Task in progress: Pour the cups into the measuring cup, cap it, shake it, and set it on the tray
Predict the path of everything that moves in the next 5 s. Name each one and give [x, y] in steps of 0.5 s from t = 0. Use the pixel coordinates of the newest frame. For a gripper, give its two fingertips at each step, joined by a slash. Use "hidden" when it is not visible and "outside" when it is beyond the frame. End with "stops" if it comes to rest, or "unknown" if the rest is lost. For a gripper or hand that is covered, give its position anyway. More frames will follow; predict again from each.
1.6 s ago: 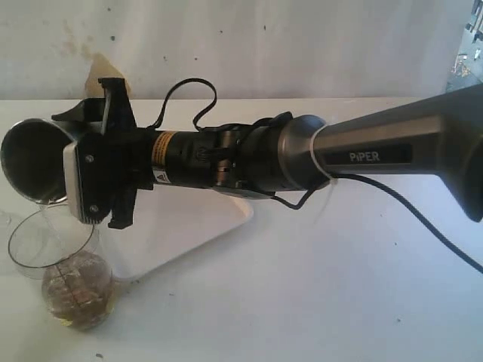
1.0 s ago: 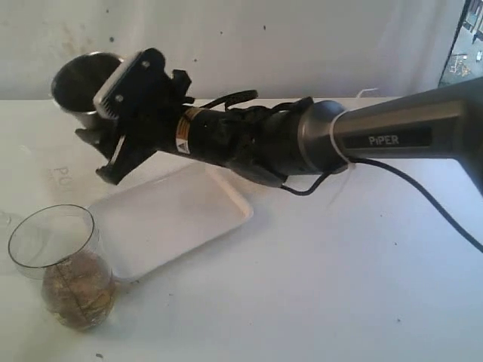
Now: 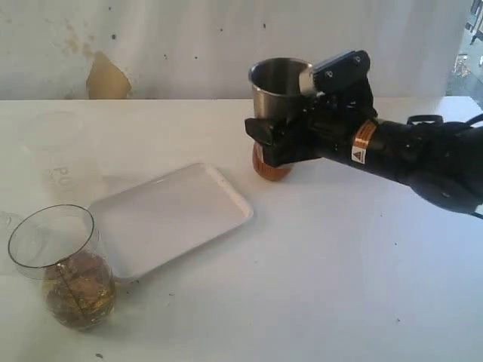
stainless steel cup: [280, 110] [281, 131] [283, 153] [284, 171] [282, 177] [280, 183] stops
robot's right gripper: [248, 126]/[285, 109] [260, 179]/[290, 160] [254, 182]/[282, 162] [255, 186]/[283, 164] [251, 198]/[277, 176] [245, 200]/[278, 174] [241, 195]/[275, 166] [246, 193]/[283, 164] [247, 207]/[282, 174] [261, 206]/[300, 171] [280, 201]/[324, 166]

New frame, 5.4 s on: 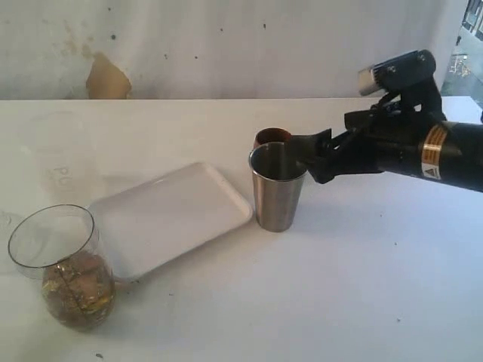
robot's right gripper: [286, 140]/[342, 118] [295, 101]/[358, 70] [365, 40]/[366, 39] [438, 27]/[438, 27] [453, 27]/[454, 27] outside outside outside outside stops

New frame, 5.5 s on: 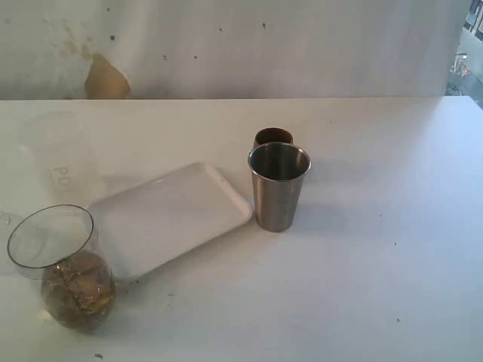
clear domed lid: [11, 241] [11, 241] [11, 241] [11, 241] [11, 241] [12, 235] [18, 201] [25, 167] [28, 161] [25, 198] [23, 235]
robot's left gripper: outside outside outside outside/[17, 212] outside/[26, 218] outside/[21, 223] outside/[1, 203] outside [25, 136]/[63, 141] outside/[20, 147] outside/[0, 222]

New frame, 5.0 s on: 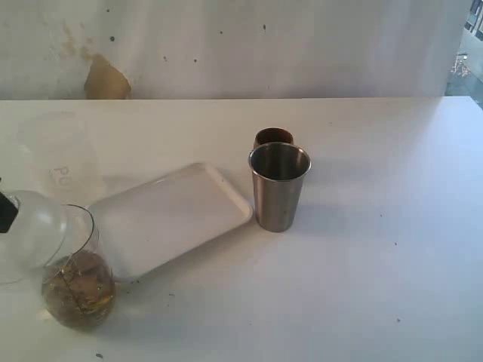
clear domed lid: [23, 235] [33, 228] [43, 221] stops
robot's left gripper: outside/[0, 222] outside/[11, 229] [1, 203]/[40, 210] [7, 196]/[46, 204] [8, 191]/[56, 202] [8, 191]/[69, 203] [5, 157]/[62, 168] outside [23, 168]/[23, 168] [7, 188]/[7, 188] [21, 189]/[21, 189]

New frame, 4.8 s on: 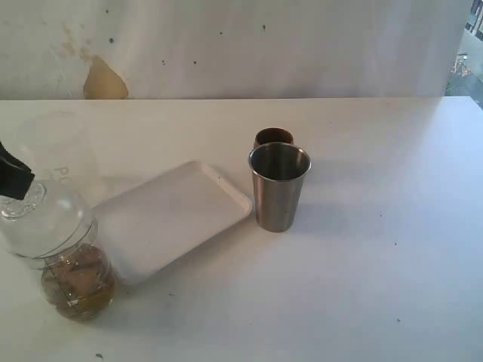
clear domed lid: [45, 219] [48, 218] [51, 219] [51, 220] [49, 223] [47, 226] [47, 226] [49, 225] stops
robot's left gripper: [18, 176]/[18, 176] [24, 182]/[24, 182] [26, 180]/[36, 184] [1, 164]/[51, 183] [11, 184]/[57, 206] [23, 180]/[55, 196] [22, 182]/[55, 198] [21, 187]/[60, 207] [18, 187]/[69, 212] [28, 153]/[43, 160] [42, 195]/[42, 195]

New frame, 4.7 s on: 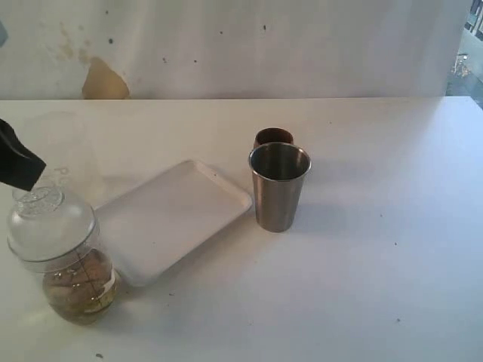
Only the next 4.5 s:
robot's left gripper: [32, 170]/[33, 170] [43, 195]/[43, 195] [46, 193]/[48, 194] [26, 154]/[64, 172] outside outside/[1, 106] outside/[43, 288] outside/[31, 278] outside/[51, 279] outside/[52, 281]

